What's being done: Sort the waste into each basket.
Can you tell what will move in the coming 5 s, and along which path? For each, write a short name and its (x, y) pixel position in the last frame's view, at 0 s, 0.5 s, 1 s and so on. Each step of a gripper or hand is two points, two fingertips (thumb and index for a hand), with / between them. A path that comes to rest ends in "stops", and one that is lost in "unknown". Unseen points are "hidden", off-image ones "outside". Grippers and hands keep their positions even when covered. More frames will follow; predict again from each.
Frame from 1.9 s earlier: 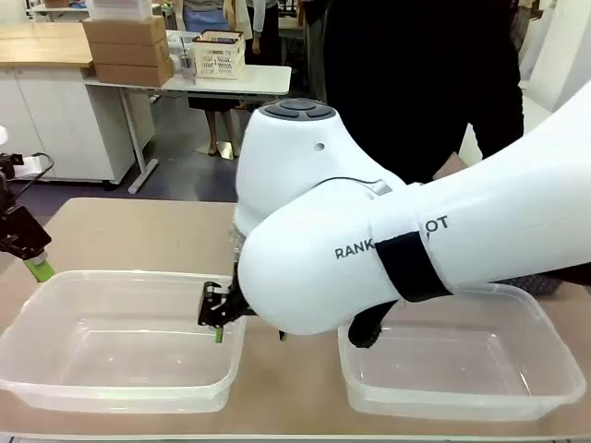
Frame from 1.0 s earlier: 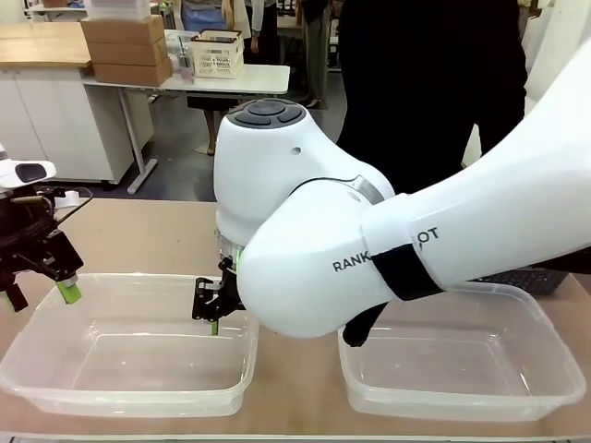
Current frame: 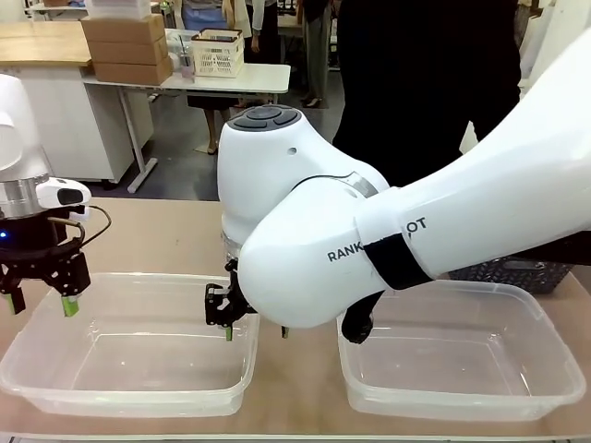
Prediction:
clear plastic bin: (129, 343) (129, 343) (130, 337) (130, 284) (132, 257) (150, 256) (275, 236) (319, 250) stops
crushed red can: hidden hidden hidden hidden hidden (458, 209) (471, 223) hidden hidden hidden (431, 146)
crushed dark Pepsi can: hidden hidden (484, 242) (483, 238) (477, 229) (476, 211) (497, 221) hidden hidden hidden hidden
clear bottle with blue cap: hidden hidden (499, 242) (499, 242) (496, 240) (494, 239) (494, 239) (489, 234) stops
hand on the left: outside outside outside (506, 198)/(511, 220) (503, 196)/(497, 220) (482, 173)/(481, 186) (478, 170)/(489, 212) (499, 189)/(503, 209) (474, 179)/(470, 199) (461, 160)/(453, 182) (434, 140)/(429, 164)
hand on the right: outside outside outside (477, 175)/(498, 192) (477, 175)/(494, 195) (480, 180)/(510, 199) (470, 177)/(490, 197) outside outside (486, 172)/(501, 185) outside
robot's left gripper: (54, 320)/(36, 319) (44, 321)/(41, 321) (50, 318)/(46, 318) (35, 286)/(31, 286) (34, 234)/(30, 235) (46, 243)/(42, 244) (159, 214)/(156, 215) (216, 215)/(213, 216) stops
robot's right gripper: (266, 340)/(248, 340) (254, 344)/(251, 344) (253, 340)/(250, 340) (269, 278)/(266, 278) (272, 242)/(269, 242) (288, 242)/(284, 242) (396, 233)/(393, 233) (432, 262)/(429, 262) stops

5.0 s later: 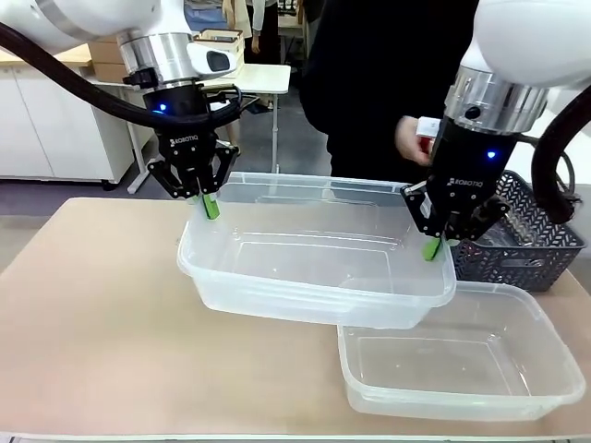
clear plastic bin: (317, 250) (317, 250) (317, 250) (317, 250) (317, 250) (317, 250) (317, 250) (317, 250) (317, 250) (316, 247) (311, 230)
crushed red can: (431, 146) (331, 187) (323, 270) (323, 270) (329, 272) (360, 282) (379, 288) (378, 289) (377, 292) (376, 290) (370, 274)
crushed dark Pepsi can: hidden hidden hidden hidden (308, 176) (271, 245) (249, 287) (249, 287) (249, 287) (249, 284) (248, 268)
crushed red can: hidden hidden (477, 235) (477, 235) (470, 227) (431, 182) (370, 169) (318, 204) (330, 246) (334, 261) (331, 247)
hand on the left: (434, 140)/(429, 164) (333, 167)/(293, 189) (368, 112)/(356, 115) (347, 132)/(313, 152) (339, 148)/(292, 181) (384, 147)/(362, 179) (383, 154)/(368, 185) (333, 168)/(308, 193) (316, 171)/(299, 184) (288, 152)/(298, 172) (250, 135)/(275, 181)
hand on the right: outside outside outside outside (470, 216)/(486, 233) (434, 168)/(442, 191) (412, 139)/(416, 165) outside outside outside (389, 139)/(356, 179)
robot's left gripper: (214, 218)/(211, 218) (214, 218)/(211, 218) (214, 218)/(211, 218) (214, 218)/(211, 218) (214, 218)/(211, 218) (214, 218)/(211, 218) (214, 218)/(211, 218) (214, 218)/(211, 218) (214, 218)/(211, 218) (214, 218)/(211, 219) (221, 194)/(218, 194)
robot's right gripper: (432, 258)/(429, 258) (432, 258)/(429, 258) (432, 258)/(429, 258) (432, 258)/(429, 258) (432, 258)/(429, 258) (432, 258)/(429, 258) (432, 258)/(429, 258) (432, 258)/(429, 258) (432, 258)/(429, 258) (433, 258)/(429, 258) (418, 226)/(415, 226)

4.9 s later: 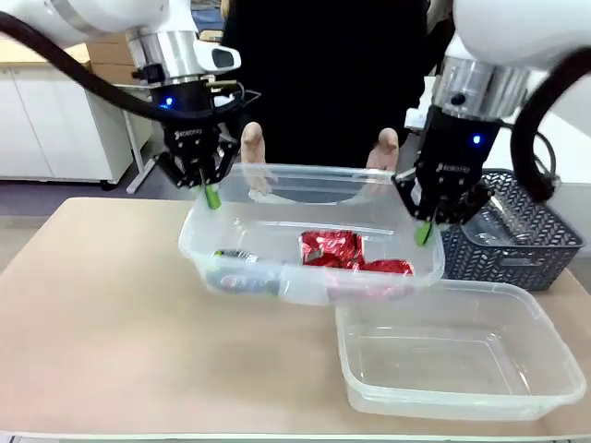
clear plastic bin: (311, 234) (312, 213) (313, 192) (313, 184) (313, 187) (313, 191) (311, 192) (311, 192) (312, 193) (272, 193) (206, 191)
crushed red can: (371, 280) (366, 253) (360, 227) (358, 216) (358, 219) (357, 224) (356, 226) (356, 226) (356, 227) (307, 226) (226, 223)
crushed dark Pepsi can: (247, 273) (253, 249) (259, 224) (261, 215) (262, 217) (262, 222) (260, 224) (260, 224) (261, 225) hidden hidden
crushed red can: (331, 252) (330, 228) (328, 205) (327, 196) (327, 199) (326, 203) (325, 205) (325, 205) (326, 206) hidden hidden
hand on the left: (249, 136)/(275, 181) (251, 133)/(275, 179) (252, 130)/(275, 178) (252, 130)/(275, 178) (252, 132)/(276, 180) (253, 136)/(277, 183) (250, 137)/(276, 184) (250, 137)/(276, 184) (251, 138)/(277, 184) (250, 141)/(271, 182) (247, 145)/(258, 179)
robot's left gripper: (218, 206)/(215, 206) (233, 167)/(231, 168) (231, 169)/(229, 169) (232, 167)/(230, 168) (241, 163)/(220, 166) (246, 161)/(217, 165) (251, 152)/(208, 158) (250, 151)/(206, 156) (250, 149)/(207, 155) (172, 132)/(113, 132) (151, 182)/(90, 180)
robot's right gripper: (423, 241)/(420, 241) (400, 188)/(398, 188) (396, 187)/(394, 187) (398, 186)/(395, 186) (409, 182)/(387, 182) (413, 180)/(383, 178) (417, 173)/(373, 167) (415, 170)/(370, 161) (414, 170)/(370, 161) (449, 150)/(399, 141) (449, 150)/(399, 141)

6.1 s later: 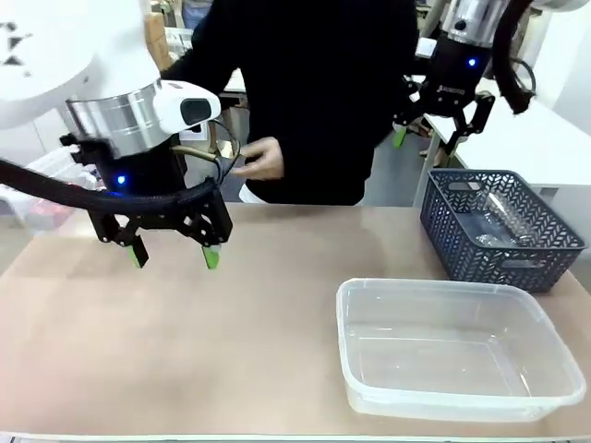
clear plastic bin: (61, 187) (76, 216) (78, 221) stops
clear plastic bin: (457, 350) (457, 350) (457, 350) (457, 350) (457, 350) (457, 350) (457, 350) (456, 349) (454, 348) (457, 341) (375, 280)
crushed red can: (48, 215) (50, 243) (51, 248) stops
large clear plastic bottle: (510, 220) (510, 220) (510, 220) (510, 220) (509, 220) (508, 221) (504, 225) (502, 227) (502, 227) (497, 228) hidden
hand on the left: (241, 152)/(231, 172) (140, 161)/(135, 182) outside outside outside (491, 202)/(494, 234) (473, 204)/(472, 230) (472, 207)/(472, 233) (485, 210)/(491, 239) (491, 205)/(483, 234) (494, 208)/(488, 231)
hand on the right: outside (315, 176)/(310, 189) (330, 171)/(327, 183) (377, 147)/(376, 157) (433, 159)/(445, 169) (483, 200)/(514, 214) (480, 208)/(515, 224) (471, 200)/(502, 221) (469, 188)/(490, 215) (480, 192)/(507, 218) (483, 186)/(507, 201)
robot's left gripper: (211, 265)/(146, 263) (253, 277)/(186, 280) (353, 325)/(281, 326) (338, 314)/(267, 317) (361, 370)/(297, 367) (374, 336)/(316, 339) (353, 344)/(335, 345) (349, 346)/(342, 346) (343, 346)/(340, 346) (333, 324)/(331, 324) (242, 253)/(239, 254)
robot's right gripper: (445, 156)/(396, 147) (539, 218)/(485, 211) outside/(571, 289) outside/(562, 301) outside/(535, 313) (579, 348)/(521, 333) (555, 347)/(536, 343) (540, 340)/(533, 339) (544, 338)/(538, 337) (568, 339)/(562, 338) (513, 286)/(506, 284)

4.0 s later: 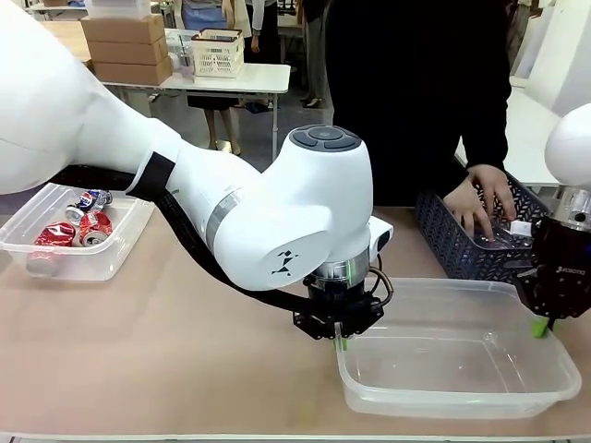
clear plastic bin: (454, 348) (457, 341) (375, 280) (293, 237) (310, 234) (323, 232) stops
large clear plastic bottle: (502, 227) (497, 228) hidden (491, 229) (491, 229) (491, 229) (490, 224) (464, 190) (381, 143) (356, 170) (332, 197)
clear bottle with blue cap: (489, 234) (489, 234) hidden (492, 237) (492, 237) (492, 237) (492, 236) (488, 229) (467, 211) (436, 169) (405, 128)
hand on the left: (485, 210)/(491, 239) (491, 205)/(483, 234) (494, 208)/(488, 231) (482, 201)/(481, 227) (476, 202)/(470, 223) (475, 205)/(467, 224) (486, 208)/(486, 230) (458, 158)/(450, 185) (372, 95)/(369, 139) (375, 90)/(377, 128) (377, 86)/(385, 116)
hand on the right: (469, 188)/(490, 215) (480, 192)/(507, 218) (483, 186)/(507, 201) outside outside (478, 190)/(511, 218) (474, 183)/(511, 212) (476, 181)/(499, 207) (453, 185)/(464, 208) (430, 156)/(437, 175) (407, 126)/(409, 142)
robot's left gripper: (343, 346)/(340, 346) (333, 324)/(331, 324) (242, 253)/(239, 254) (176, 238)/(173, 239) (188, 247)/(186, 247) (230, 230)/(227, 231) stops
robot's right gripper: (544, 338)/(538, 337) (568, 339)/(562, 338) (513, 286)/(506, 284) (415, 215)/(409, 213) (416, 216)/(410, 214) (413, 214)/(409, 212) stops

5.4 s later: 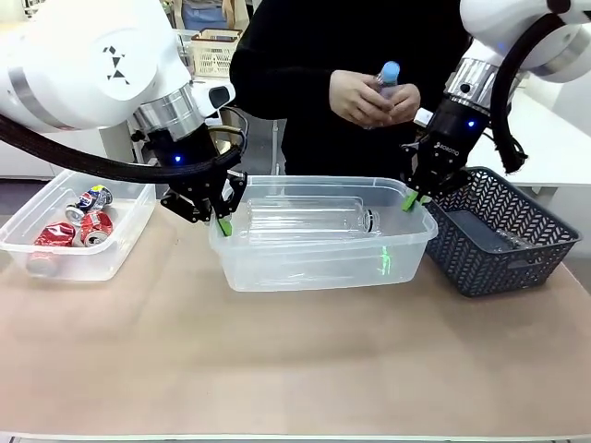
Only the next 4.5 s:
clear plastic bin: (322, 233) (322, 233) (322, 233) (322, 233) (322, 233) (322, 233) (322, 233) (321, 228) (308, 192) (303, 193)
large clear plastic bottle: (312, 219) (312, 219) (312, 219) (312, 219) (312, 219) (312, 219) (312, 219) (311, 214) (297, 180) (294, 183)
clear bottle with blue cap: (380, 94) (329, 180) (287, 250) (284, 257) (284, 257) (283, 258) (283, 258) (281, 253) (273, 215) (271, 215)
small clear plastic bottle: (510, 244) (490, 221) (455, 184) (361, 108) (372, 233) (364, 249) (361, 256) (357, 251) (342, 212) (335, 211)
hand on the left: (380, 82)/(392, 107) (348, 150)/(342, 167) (333, 182)/(318, 193) (358, 88)/(356, 114) (384, 205)/(347, 231) (290, 157)/(288, 184) (237, 139)/(255, 176) (227, 139)/(250, 188) (235, 135)/(246, 180) (235, 142)/(247, 183)
hand on the right: (389, 102)/(388, 116) (431, 149)/(449, 171) (447, 167)/(476, 197) (380, 87)/(385, 121) (383, 116)/(388, 131) (348, 126)/(350, 138) (366, 137)/(354, 166) (386, 144)/(363, 190) (369, 139)/(356, 185) (358, 148)/(348, 182)
robot's left gripper: (228, 233)/(226, 233) (228, 233)/(226, 233) (228, 233)/(226, 233) (228, 233)/(226, 233) (228, 233)/(226, 233) (228, 233)/(226, 234) (228, 233)/(226, 234) (228, 233)/(226, 234) (228, 192)/(226, 193) (228, 196)/(226, 197)
robot's right gripper: (409, 213)/(405, 211) (409, 213)/(405, 211) (409, 213)/(405, 211) (409, 213)/(405, 211) (409, 213)/(405, 211) (409, 213)/(405, 211) (409, 213)/(405, 211) (409, 213)/(405, 211) (388, 180)/(385, 178) (376, 181)/(373, 180)

